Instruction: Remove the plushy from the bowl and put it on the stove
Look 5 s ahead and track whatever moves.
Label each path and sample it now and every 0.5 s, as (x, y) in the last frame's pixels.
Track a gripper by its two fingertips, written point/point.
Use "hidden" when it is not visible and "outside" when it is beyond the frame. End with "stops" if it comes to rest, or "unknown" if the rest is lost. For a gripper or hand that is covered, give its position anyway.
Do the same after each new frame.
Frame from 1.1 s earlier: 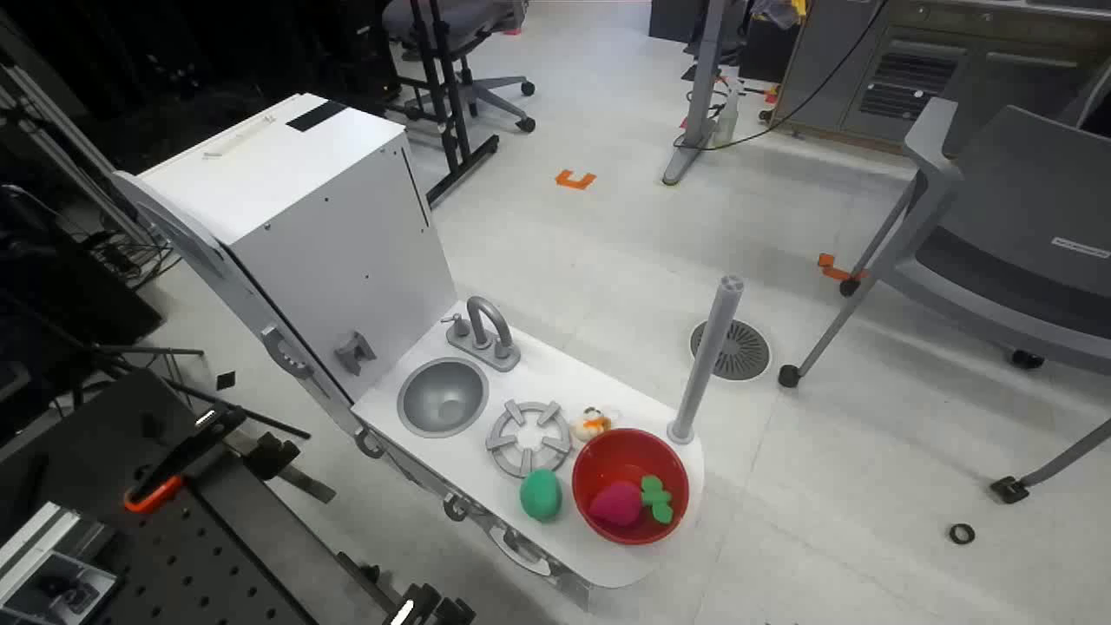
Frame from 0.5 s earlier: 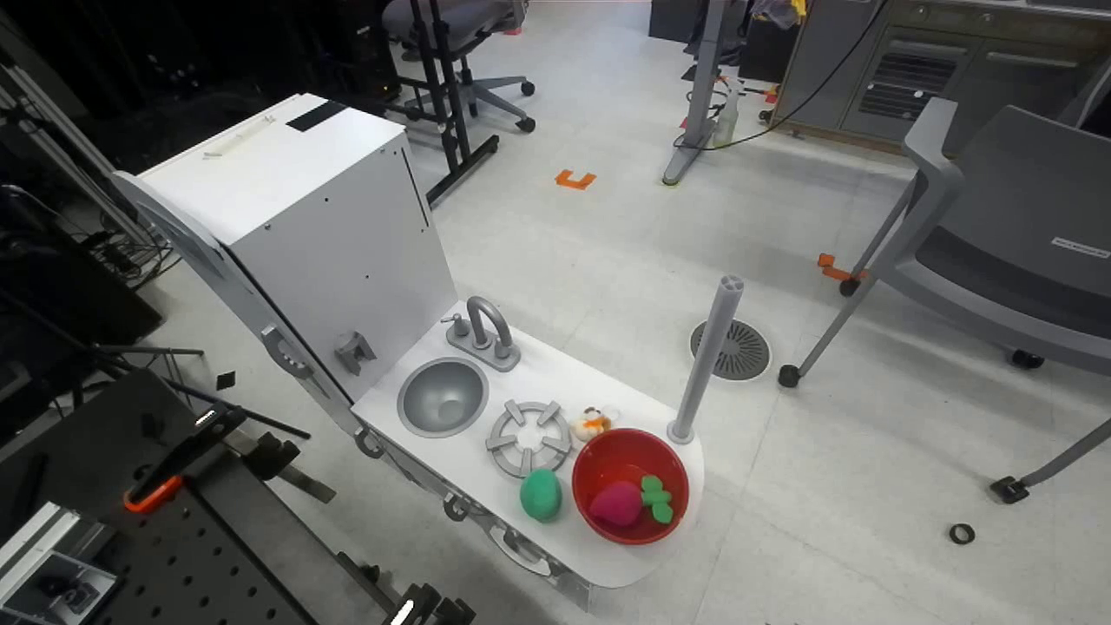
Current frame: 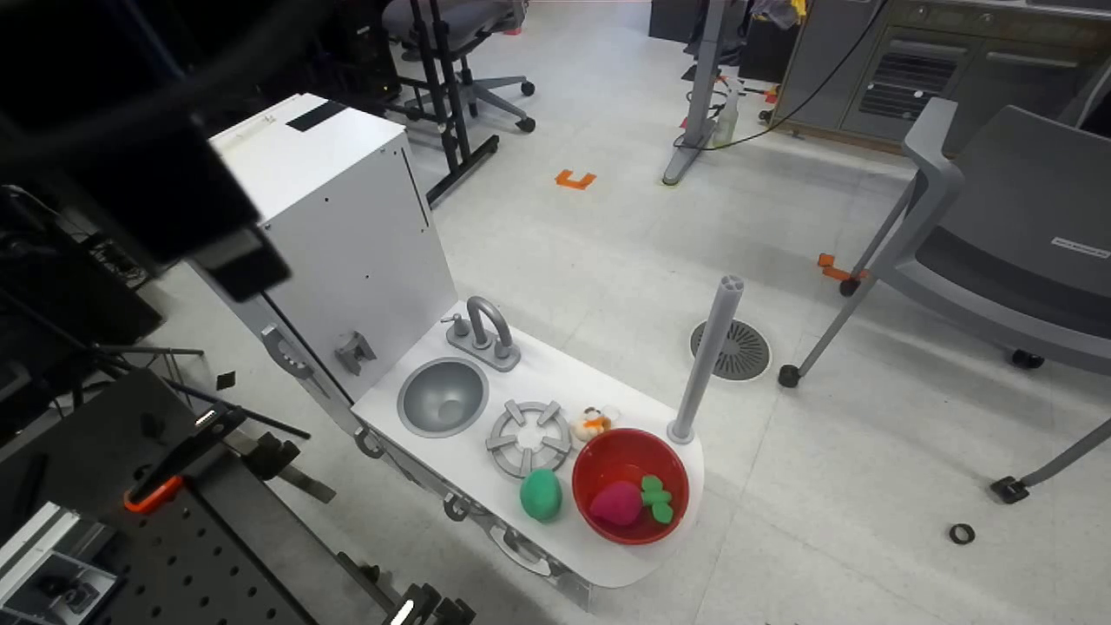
pink plush radish with green leaves: (630, 502) (630, 502) (630, 502) (630, 502) (630, 502) (630, 502) (628, 503) (627, 507) (624, 511) (620, 485) (549, 446)
gripper: (256, 280)/(183, 164) (517, 372)/(461, 293) (606, 428)/(562, 363) (633, 483)/(602, 420) (639, 508)/(613, 448) (638, 515)/(618, 458) (632, 514)/(620, 470) (620, 508)/(618, 496) (615, 507)/(615, 506) (617, 476)/(617, 475) (546, 433)/(545, 432)

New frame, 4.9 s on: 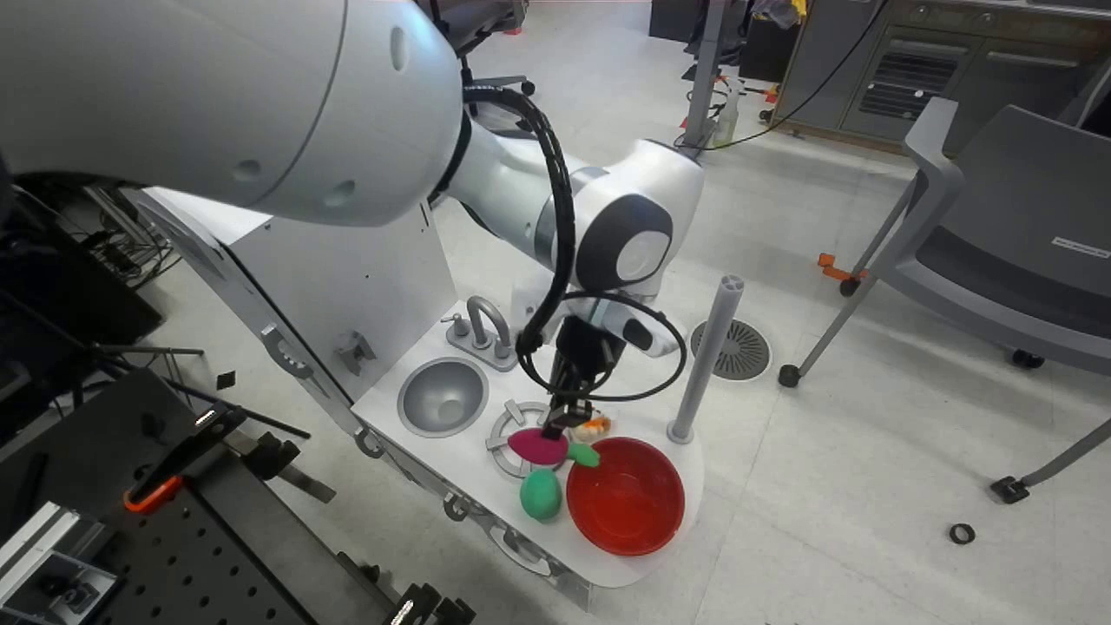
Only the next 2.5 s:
pink plush radish with green leaves: (550, 448) (539, 433) (535, 426) (535, 433) stops
gripper: (553, 440)/(552, 439) (536, 424)/(536, 423) (528, 412)/(528, 411) (534, 435)/(533, 434) (531, 441)/(527, 418) (555, 459)/(543, 417)

